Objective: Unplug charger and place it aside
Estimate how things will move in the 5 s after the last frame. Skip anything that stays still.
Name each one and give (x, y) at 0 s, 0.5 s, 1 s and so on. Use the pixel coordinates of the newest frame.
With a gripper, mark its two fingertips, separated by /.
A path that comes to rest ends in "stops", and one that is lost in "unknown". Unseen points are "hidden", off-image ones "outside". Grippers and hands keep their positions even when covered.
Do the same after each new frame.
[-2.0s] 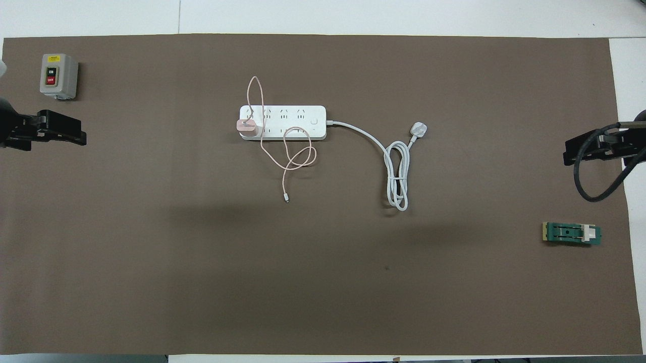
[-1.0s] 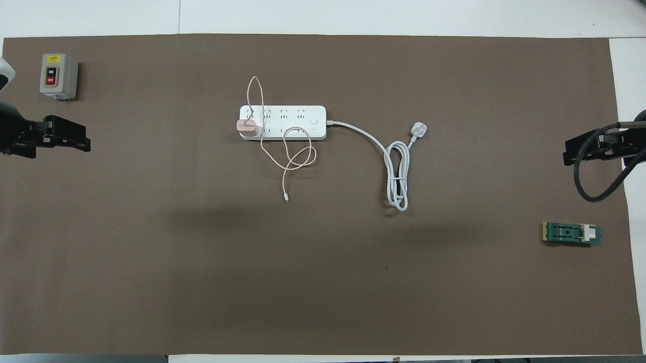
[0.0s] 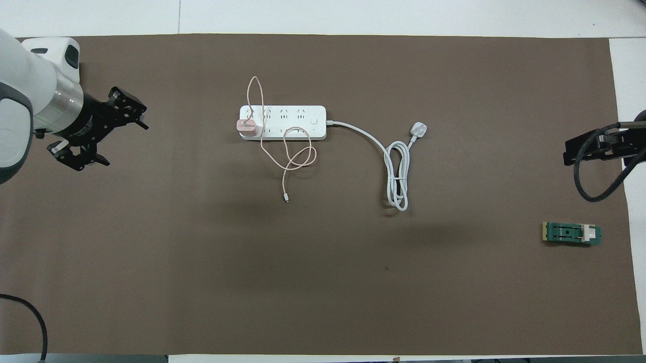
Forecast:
robot's left gripper: (147, 121)/(114, 156) (163, 89)/(146, 127) (212, 85)/(206, 121) (230, 97)/(228, 132) (241, 106)/(238, 140) (243, 109)/(242, 144) (244, 109)/(242, 143) (247, 112)/(246, 142) (248, 113)/(246, 142) (249, 115)/(247, 139) (249, 117)/(248, 137)
robot's right gripper: (625, 159)/(569, 159) (625, 159)/(569, 159) (630, 160)/(573, 159) (629, 160)/(573, 159) (615, 147)/(558, 139) (569, 161)/(522, 130) (537, 168)/(505, 124) (463, 152)/(450, 103) (395, 133)/(392, 89) (360, 126)/(355, 88) (330, 129)/(322, 93)

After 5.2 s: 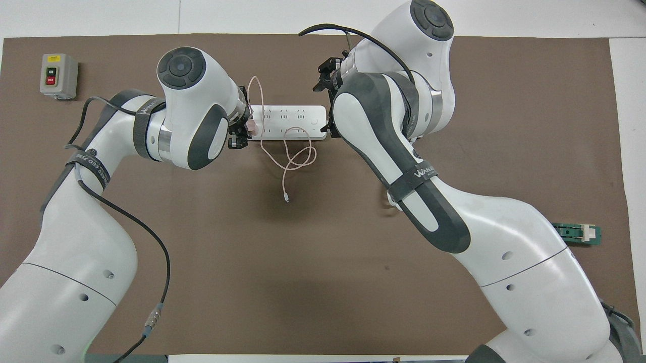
pink charger with cable: (246, 126) (246, 126) (246, 126) (246, 126) (246, 126) (246, 126) (246, 126) (246, 126) (246, 126) (246, 126) (232, 116)
robot's left gripper: (249, 117)/(248, 136) (249, 117)/(249, 133) (250, 119)/(249, 135) (250, 119)/(249, 135) (250, 119)/(249, 134) (250, 120)/(249, 134) (250, 122)/(249, 134) (250, 122)/(249, 134) (250, 122)/(249, 134) (250, 123)/(249, 134) (235, 111)/(234, 123)
robot's right gripper: (324, 128)/(317, 91) (312, 131)/(305, 95) (306, 130)/(303, 95) (311, 136)/(307, 102) (312, 137)/(308, 104) stops

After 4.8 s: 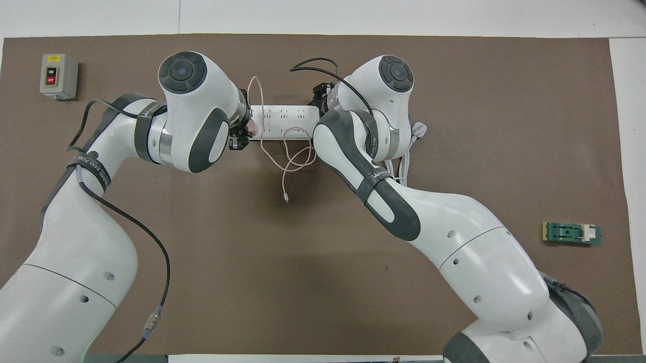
pink charger with cable: (246, 126) (172, 118) (73, 121) (43, 128) (92, 152) (121, 166) (133, 173) stops
robot's left gripper: (249, 121)/(248, 133) (188, 98)/(186, 111) (84, 111)/(79, 125) (50, 124)/(42, 137) (103, 149)/(93, 159) (106, 147)/(86, 168) (82, 120)/(48, 150) (101, 131)/(54, 151) (68, 157)/(11, 173) (61, 161)/(4, 169) (73, 163)/(17, 169)
robot's right gripper: (313, 139)/(311, 107) (313, 139)/(311, 107) (318, 134)/(314, 99) (359, 115)/(352, 73) (440, 110)/(412, 71) (515, 116)/(471, 89) (562, 140)/(507, 133) (582, 151)/(529, 153) (582, 150)/(529, 154) stops

